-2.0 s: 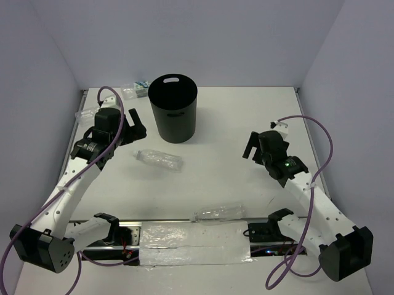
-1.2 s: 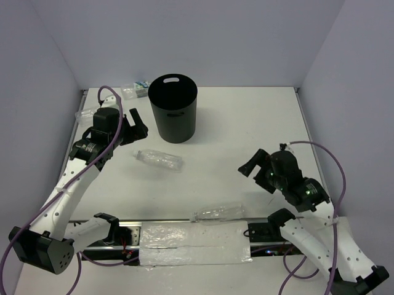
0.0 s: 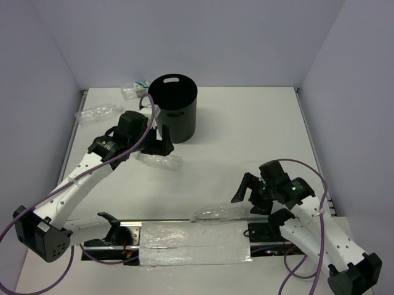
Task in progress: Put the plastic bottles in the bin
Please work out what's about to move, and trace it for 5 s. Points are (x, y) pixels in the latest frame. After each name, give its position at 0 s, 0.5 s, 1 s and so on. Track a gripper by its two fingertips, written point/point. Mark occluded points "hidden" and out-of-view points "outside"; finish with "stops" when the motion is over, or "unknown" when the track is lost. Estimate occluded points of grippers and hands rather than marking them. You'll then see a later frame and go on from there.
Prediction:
clear plastic bottle with white cap: (219, 213) (219, 213) (219, 213) (219, 213) (222, 194) (225, 175) (225, 169) (225, 169) (224, 170) (223, 166) (218, 136)
robot's left gripper: (154, 144)/(173, 147) (184, 173)/(197, 186) (197, 202)/(207, 219) (200, 204)/(209, 220) (201, 194)/(209, 205) (208, 172)/(217, 181) (208, 172)/(217, 181) (207, 173)/(216, 181) (206, 172)/(215, 180) (203, 170)/(216, 182) (176, 129)/(195, 136)
robot's right gripper: (232, 202)/(251, 212) (233, 203)/(252, 212) (238, 192)/(259, 202) (248, 189)/(267, 202) (249, 182)/(268, 196) (238, 166)/(251, 180) (234, 161)/(246, 174) (235, 161)/(243, 170) (233, 156)/(244, 168) (234, 154)/(242, 164) (234, 139)/(244, 147)

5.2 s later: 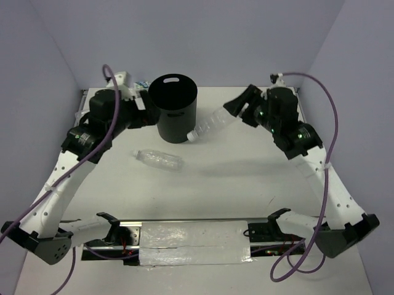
clear plastic bottle with white cap: (215, 122) (186, 74) (183, 88) (179, 99) (177, 98) (177, 98) stops
clear plastic bottle with blue-topped cap: (158, 159) (158, 159) (158, 159) (158, 159) (157, 159) (139, 134) (125, 83) (154, 76) (162, 91) (167, 101) (167, 100)
robot's left gripper: (139, 113)/(161, 111) (120, 133)/(138, 121) (136, 159)/(149, 144) (141, 160)/(153, 144) (143, 162)/(152, 149) (120, 132)/(130, 122) (96, 63)/(114, 58) (141, 53)/(158, 54) (143, 70)/(166, 71) (97, 49)/(117, 40) (95, 118)/(104, 102)
robot's right gripper: (225, 105)/(238, 112) (193, 52)/(210, 56) (172, 73)/(194, 73) (207, 77)/(232, 78) (224, 107)/(249, 108) (232, 110)/(257, 113) (238, 109)/(262, 113) (241, 115)/(265, 120) (239, 118)/(263, 123) (237, 119)/(261, 124) (233, 122)/(257, 126)

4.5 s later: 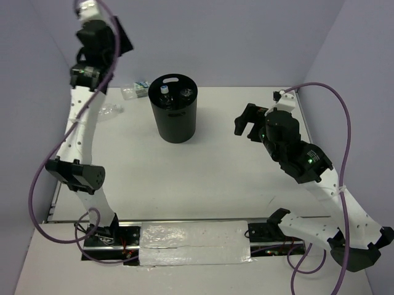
clear plastic bottle with white cap: (98, 114) (98, 114) (98, 114) (99, 113) (112, 82) (151, 48) (172, 83) (171, 103) (171, 107) stops
robot's left gripper: (104, 46)/(125, 38) (95, 118)/(103, 101) (96, 117)/(98, 99) (98, 121)/(97, 107) (96, 99)/(99, 89) (150, 35)/(164, 35) (172, 75)/(184, 79) (163, 72)/(186, 76) (90, 86)/(103, 70) (120, 104)/(123, 87) (129, 106)/(127, 89)
robot's right gripper: (237, 119)/(261, 124) (234, 121)/(258, 125) (224, 126)/(248, 129) (223, 126)/(246, 129) (224, 126)/(247, 128) (235, 128)/(257, 133) (238, 131)/(261, 137) (238, 132)/(260, 138) (234, 133)/(256, 138) (230, 134)/(252, 139) (227, 136)/(250, 141)

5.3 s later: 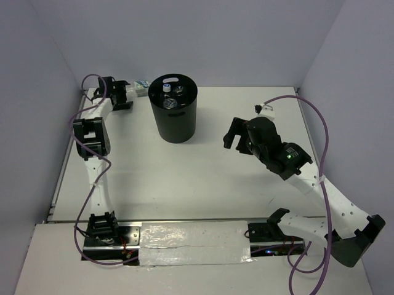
plastic bottle with blue-green label: (139, 90) (139, 90) (139, 90) (114, 74) (106, 46) (149, 67) (168, 79) (174, 83) (180, 69) (185, 92) (182, 108)
robot's left gripper: (132, 102)/(129, 85) (135, 98)/(131, 82) (135, 98)/(132, 86) (114, 94)/(117, 81) (96, 29)/(111, 20) (145, 60)/(163, 60) (159, 73)/(175, 76) (164, 73)/(181, 76) (170, 56)/(186, 57) (172, 83)/(191, 83) (156, 66)/(179, 66)
robot's right gripper: (225, 138)/(247, 142) (224, 138)/(246, 143) (223, 138)/(245, 142) (224, 136)/(246, 141) (230, 137)/(252, 142) (235, 141)/(256, 147) stops

